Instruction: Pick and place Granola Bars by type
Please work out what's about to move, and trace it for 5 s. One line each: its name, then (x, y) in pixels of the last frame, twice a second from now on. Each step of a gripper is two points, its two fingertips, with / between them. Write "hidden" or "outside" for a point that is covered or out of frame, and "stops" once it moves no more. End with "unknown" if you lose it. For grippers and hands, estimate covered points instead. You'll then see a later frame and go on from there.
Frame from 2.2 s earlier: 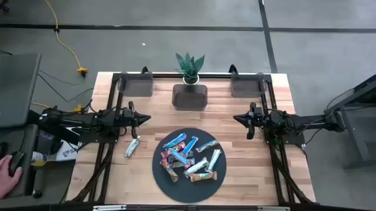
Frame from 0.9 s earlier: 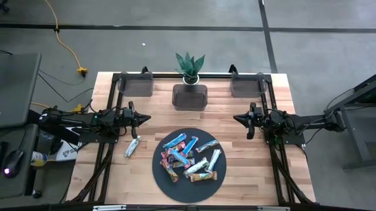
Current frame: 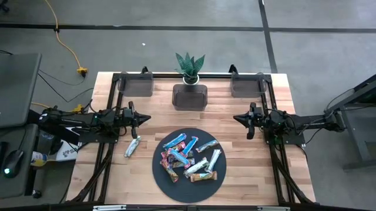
robot's right gripper: (233, 118)/(233, 118) (233, 117)/(233, 117) (234, 114)/(234, 114) (236, 110)/(236, 110) (235, 103)/(235, 103) (224, 107)/(224, 107) (216, 115)/(216, 114) (211, 130)/(209, 123) (210, 138)/(208, 129) (210, 147)/(207, 138) (211, 148)/(208, 139)

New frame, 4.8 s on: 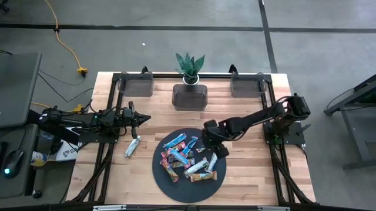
blue granola bar: (207, 146) (207, 146) (207, 146) (207, 146) (207, 147) (207, 146) (204, 141) (203, 123) (211, 94) (220, 69) (233, 58)
robot's right gripper: (210, 148)/(207, 139) (211, 148)/(208, 140) (211, 150)/(208, 141) (209, 150)/(207, 141) (209, 149)/(208, 144) (209, 147)/(209, 146) (205, 147)/(205, 146) (199, 124)/(199, 123) (206, 94)/(206, 92) (216, 68)/(217, 67) (229, 60)/(230, 59)

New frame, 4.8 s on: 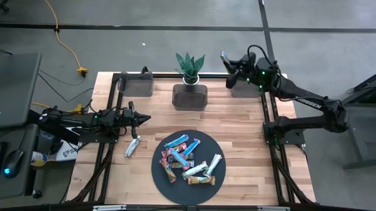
blue granola bar: (226, 61) (243, 53) hidden hidden (247, 85) (245, 87) (244, 88) stops
robot's right gripper: (223, 62)/(224, 61) (243, 57)/(244, 56) (252, 66)/(253, 65) (251, 78)/(252, 76) (250, 86)/(250, 85) (245, 88)/(245, 86) (246, 88)/(246, 85) (245, 84)/(247, 79) (228, 82)/(231, 77) (209, 99)/(210, 92) (194, 112)/(194, 104)

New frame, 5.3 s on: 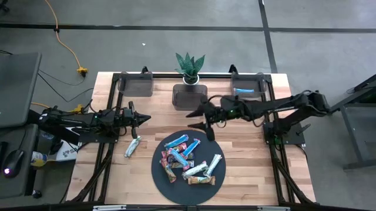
white and brown granola bar: (213, 165) (213, 165) (213, 165) (213, 165) (212, 165) (211, 165) (210, 165) (210, 166) (209, 167) (207, 163) (206, 149)
robot's right gripper: (187, 125)/(186, 118) (193, 141)/(191, 133) (207, 153)/(204, 146) (215, 157)/(210, 151) (220, 163)/(215, 157) (214, 164)/(209, 158) (216, 168)/(211, 161) (215, 164)/(211, 159) (215, 165)/(212, 160) (214, 163)/(212, 159) (202, 153)/(202, 150)

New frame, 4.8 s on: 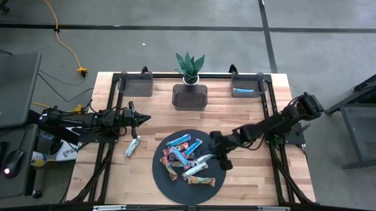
white and brown granola bar: (205, 158) (207, 135) (209, 111) (210, 88) (224, 80) (238, 72) (244, 72) (248, 75) (249, 79) (246, 81) (244, 82)
robot's right gripper: (209, 159)/(208, 155) (194, 143)/(193, 140) (190, 126)/(189, 123) (208, 93)/(209, 90) (233, 79)/(235, 76) (241, 77)/(243, 75) (248, 73)/(250, 70) (253, 79)/(254, 76) (254, 81)/(255, 78) (247, 83)/(248, 80) (245, 84)/(246, 81)

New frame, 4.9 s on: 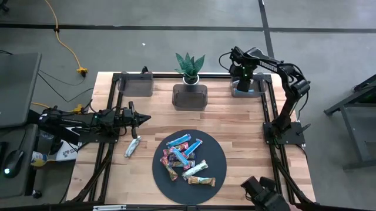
robot's right gripper: (245, 84)/(246, 81) (249, 84)/(250, 81) (248, 84)/(249, 82) (249, 85)/(250, 82) (248, 85)/(251, 77) (233, 86)/(235, 78) (220, 107)/(221, 99) (202, 133)/(202, 125) (197, 168)/(194, 156) (209, 201)/(206, 189) (211, 197)/(210, 186)

